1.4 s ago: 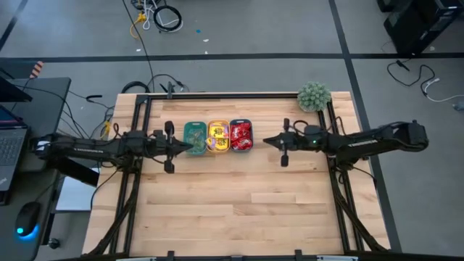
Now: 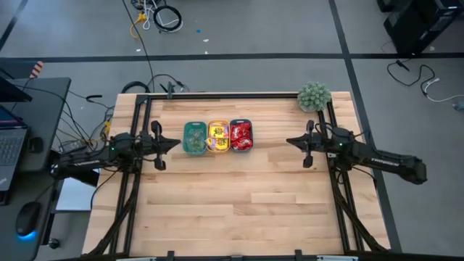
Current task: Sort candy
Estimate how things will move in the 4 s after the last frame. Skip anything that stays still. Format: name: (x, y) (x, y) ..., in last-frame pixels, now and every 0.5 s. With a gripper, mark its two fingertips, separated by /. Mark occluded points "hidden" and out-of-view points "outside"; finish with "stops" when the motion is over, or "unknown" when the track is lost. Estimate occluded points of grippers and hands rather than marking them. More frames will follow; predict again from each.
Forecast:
robot's right gripper: (286, 140)/(286, 140) (290, 138)/(290, 138) (293, 129)/(293, 129) stops

